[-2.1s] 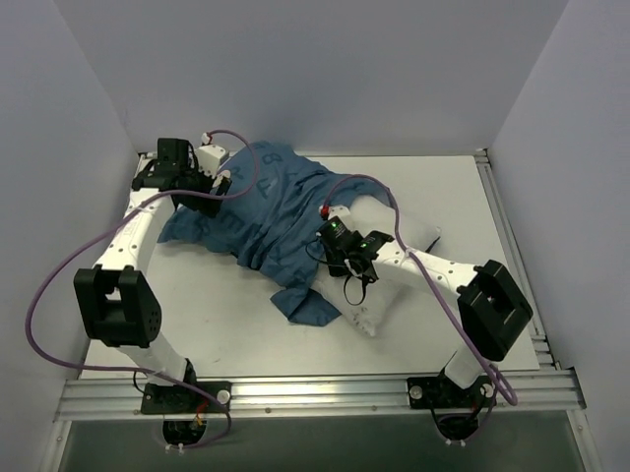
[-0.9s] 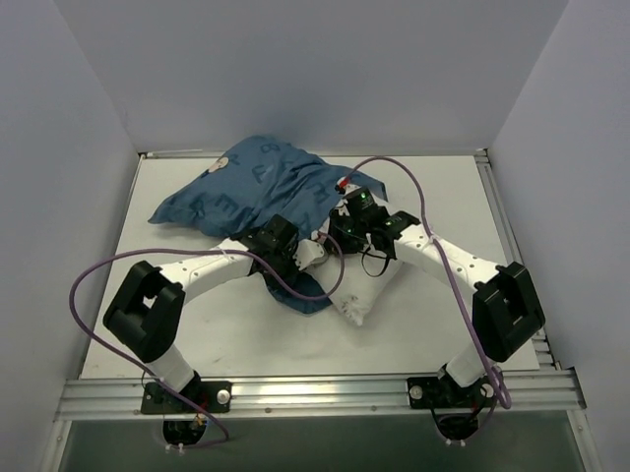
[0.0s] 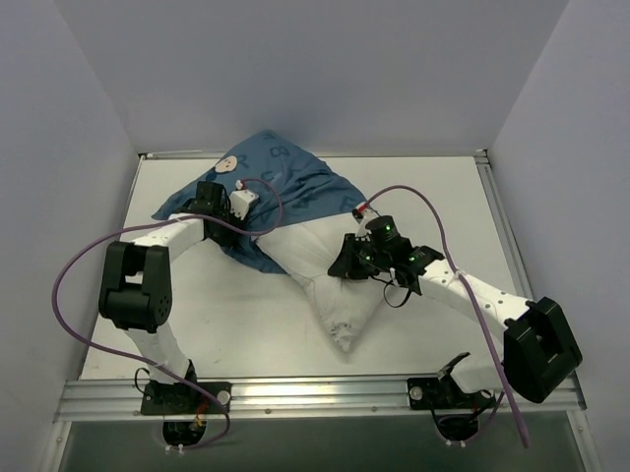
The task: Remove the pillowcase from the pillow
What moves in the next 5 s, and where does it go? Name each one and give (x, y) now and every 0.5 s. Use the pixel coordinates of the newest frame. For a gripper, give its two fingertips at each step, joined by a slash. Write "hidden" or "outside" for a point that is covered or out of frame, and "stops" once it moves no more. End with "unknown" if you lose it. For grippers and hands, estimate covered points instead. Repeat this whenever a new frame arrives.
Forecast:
blue patterned pillowcase: (264, 193) (251, 192) (251, 218) (245, 225) (223, 232) (190, 266) (214, 262) (225, 264) (233, 261) (255, 226) (263, 216)
white pillow: (311, 242) (305, 246) (306, 260) (307, 266) (304, 267) (286, 262) (305, 249) (320, 246) (329, 242) (341, 230) (346, 225)
robot's left gripper: (232, 241)/(232, 241) (205, 236)/(209, 237) (206, 226)/(224, 248) (291, 194)/(307, 215) (266, 168)/(266, 168) (206, 189)/(206, 189) (215, 164)/(241, 179) (175, 230)/(202, 247) (185, 291)/(205, 302) (183, 242)/(208, 259) (178, 258)/(202, 275)
robot's right gripper: (331, 272)/(331, 272) (323, 279)/(324, 279) (313, 302)/(313, 301) (306, 312)/(306, 312) (303, 312)/(304, 312) (299, 306)/(300, 306) (346, 274)/(347, 274) (362, 266)/(363, 266) (363, 265)/(364, 265) (374, 256)/(374, 256) (374, 255)/(374, 255)

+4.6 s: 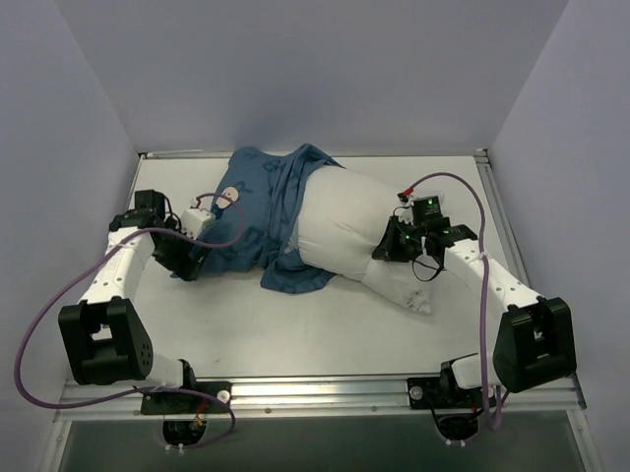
blue patterned pillowcase: (261, 216) (264, 216) (261, 213) (261, 215) (265, 210) (275, 188) (266, 182) (265, 183) (248, 182) (225, 180) (165, 200)
white pillow: (345, 226) (346, 225) (359, 223) (360, 221) (365, 221) (383, 226) (390, 219) (399, 216) (407, 216) (410, 216) (417, 221)
robot's left gripper: (175, 261)/(199, 279) (189, 265)/(196, 270) (142, 224)/(142, 224) (166, 210)/(166, 210) (169, 212)/(169, 212) (144, 135)/(144, 135) (99, 105)/(99, 105) (60, 110)/(60, 110) (66, 130)/(66, 130) outside outside
robot's right gripper: (374, 255)/(375, 255) (376, 254)/(376, 254) (397, 244)/(398, 244) (397, 215)/(413, 218) (374, 187)/(374, 187) (377, 228)/(377, 228) (390, 222)/(390, 222) (403, 216)/(403, 216) (424, 216)/(424, 216) (437, 217)/(437, 217) (498, 227)/(498, 227)

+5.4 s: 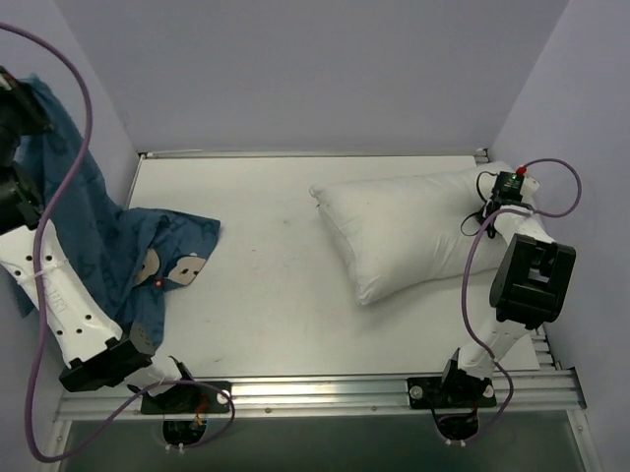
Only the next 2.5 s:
blue patterned pillowcase: (98, 236) (174, 231) (209, 244) (216, 246) stops
white pillow: (421, 228) (413, 228) (404, 228) stops
robot's left gripper: (33, 83)/(33, 83) (163, 77)/(163, 77) (178, 204)/(207, 215) (150, 263)/(182, 269) (140, 285)/(176, 292) (136, 286)/(173, 293)
robot's right gripper: (485, 224)/(485, 224) (467, 215)/(467, 215) (456, 215)/(456, 215) (450, 213)/(460, 218) (429, 224)/(460, 238) (427, 238)/(458, 251)

